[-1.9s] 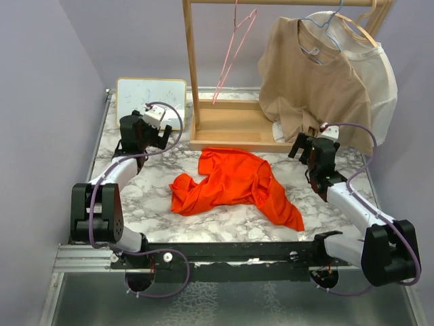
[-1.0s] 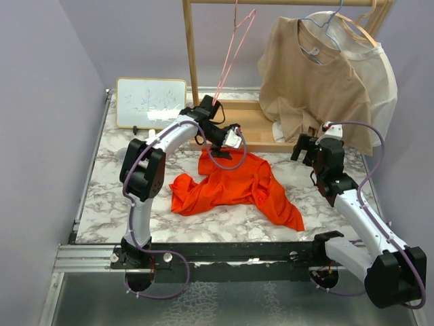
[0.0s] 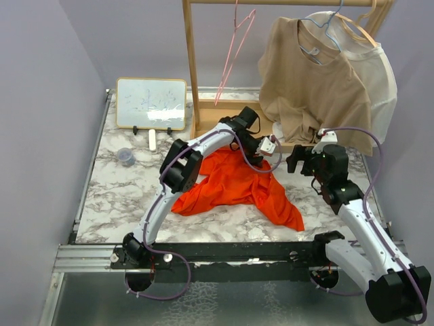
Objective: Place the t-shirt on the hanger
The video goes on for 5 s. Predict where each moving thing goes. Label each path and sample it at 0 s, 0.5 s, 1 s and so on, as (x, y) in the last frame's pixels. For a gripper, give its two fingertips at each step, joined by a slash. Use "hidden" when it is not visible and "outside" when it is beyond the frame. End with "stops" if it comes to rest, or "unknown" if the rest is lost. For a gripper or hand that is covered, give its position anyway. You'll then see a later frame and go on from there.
orange t-shirt: (236, 186) (236, 186) (235, 187) (234, 188) (228, 182) (227, 181) (227, 181) (230, 176) stops
robot's left gripper: (267, 156)/(262, 167) (264, 166)/(263, 168) (257, 159)/(257, 159) (234, 165)/(234, 166) (228, 132)/(228, 132) (235, 135)/(236, 136) (233, 134)/(233, 134) (228, 136)/(228, 136) (227, 137)/(228, 137) (230, 136)/(230, 137) (229, 142)/(229, 142)
robot's right gripper: (288, 158)/(312, 158) (286, 159)/(310, 157) (284, 158)/(307, 156) (279, 133)/(300, 129) (243, 164)/(262, 155) (241, 180)/(259, 173) (249, 183)/(250, 183) (276, 151)/(279, 150) (273, 144)/(289, 142) (246, 167)/(260, 164) (255, 173)/(270, 170)

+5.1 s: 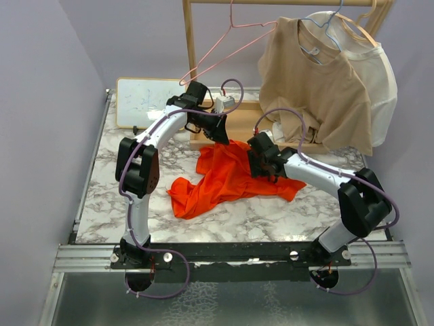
pink wire hanger: (229, 43) (239, 49) (239, 48) (238, 48) (237, 50) (236, 48) stops
robot's left gripper: (228, 143)/(229, 143) (228, 143)/(228, 144) (229, 145)/(229, 146) (238, 149)/(238, 150) (238, 149)/(238, 150) (240, 150)/(240, 150) (234, 151)/(236, 159) (225, 150)/(227, 171) (236, 127)/(236, 149) (238, 146)/(231, 166) (245, 149)/(237, 167)
robot's right gripper: (256, 172)/(270, 169) (271, 172)/(272, 171) (306, 159)/(307, 160) (289, 160)/(305, 159) (254, 159)/(266, 151) (242, 165)/(250, 155) (252, 161)/(253, 160) (256, 173)/(257, 172) (257, 173)/(258, 173) stops

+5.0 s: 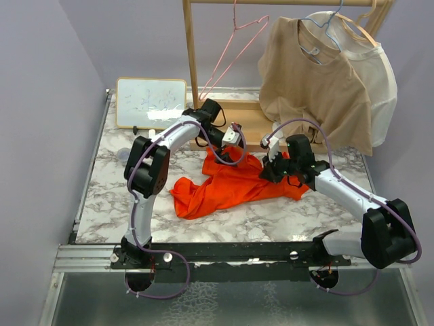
orange t-shirt: (236, 183) (236, 184) (236, 183) (235, 180) (234, 179) (234, 179) (234, 179) (233, 178) (233, 178) (232, 177) (228, 177)
pink wire hanger: (235, 48) (235, 48) (235, 47) (236, 47) (238, 46) (241, 48) (241, 42) (248, 39) (255, 40) (269, 58) (260, 96)
robot's left gripper: (246, 149)/(238, 166) (246, 159)/(244, 164) (228, 150)/(228, 151) (218, 149)/(218, 149) (214, 166)/(214, 167) (214, 168)/(214, 168) (217, 165)/(216, 166) (220, 160)/(220, 161) (221, 157)/(221, 158) (212, 141)/(212, 142) (192, 149)/(192, 150)
robot's right gripper: (260, 175)/(260, 175) (260, 175)/(261, 175) (260, 170)/(262, 168) (253, 132)/(268, 120) (247, 81)/(265, 77) (238, 65)/(254, 61) (246, 63)/(249, 62) (252, 57)/(252, 56) (258, 54)/(259, 54) (278, 77)/(279, 76) (270, 126)/(271, 125)

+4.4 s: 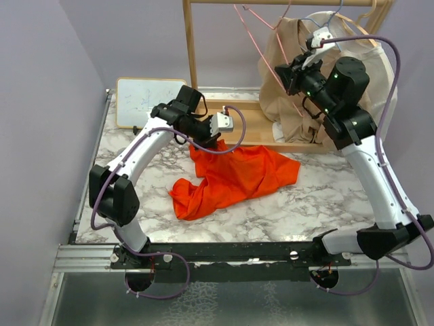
orange t-shirt: (233, 177) (229, 177) (225, 177) stops
pink wire hanger: (272, 48) (262, 86) (253, 125) (247, 146) (243, 149) (244, 153) (245, 151) (246, 150) (247, 150) stops
robot's left gripper: (217, 147)/(217, 147) (198, 143)/(197, 144) (185, 155)/(185, 156) (183, 147)/(183, 148) (186, 146)/(186, 147) (183, 148)/(183, 149) (185, 149)/(185, 149) (185, 151)/(185, 152) stops
robot's right gripper: (275, 67)/(276, 67) (272, 115)/(272, 115) (266, 141)/(267, 140) (264, 157)/(264, 156) (259, 160)/(259, 159) (259, 161)/(259, 160) (258, 157)/(259, 157) (260, 154)/(260, 154) (262, 153)/(262, 153) (264, 156)/(264, 155) (263, 157)/(264, 156)

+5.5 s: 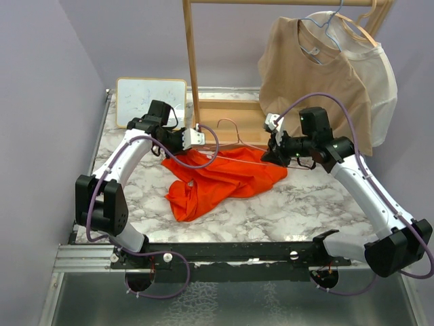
pink wire hanger: (244, 153) (244, 153) (244, 154) (245, 154) (245, 155) (243, 155) (238, 153) (233, 151) (230, 149) (230, 147) (229, 145)
robot's left gripper: (186, 153)/(186, 154) (187, 154)/(187, 154) (187, 153)/(187, 154) (186, 154)/(186, 154) (187, 154)/(187, 155) (188, 150)/(188, 151) (191, 151)/(191, 151) (194, 148)/(194, 149) (199, 143)/(199, 144) (208, 135)/(208, 136) (218, 135)/(218, 139)
robot's right gripper: (261, 158)/(261, 158) (261, 158)/(262, 157) (261, 159)/(262, 158) (261, 161)/(261, 160) (261, 162)/(261, 161) (260, 162)/(260, 161) (255, 159)/(255, 159) (249, 158)/(249, 157) (245, 154)/(246, 153) stops

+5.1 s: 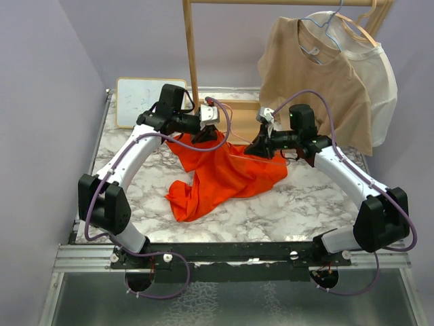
pink wire hanger: (229, 145) (229, 144) (222, 146) (211, 151) (212, 156) (212, 157) (212, 156) (210, 151) (209, 145) (207, 142) (206, 141)
robot's left gripper: (220, 134)/(221, 138) (228, 132)/(229, 135) (225, 143)/(225, 144) (212, 145)/(212, 146) (212, 146)/(211, 148) (212, 148)/(211, 150) (212, 148)/(212, 150) (209, 143)/(209, 144) (205, 136)/(205, 137) (200, 133)/(200, 134) (199, 134)/(199, 135)
robot's right gripper: (243, 152)/(243, 152) (242, 152)/(242, 151) (242, 155)/(245, 144) (245, 136)/(257, 121) (236, 145)/(245, 140) (223, 146)/(230, 141) (225, 152)/(226, 151) (235, 153)/(236, 153) (253, 148)/(254, 148) (263, 146)/(263, 146) (265, 138)/(265, 138)

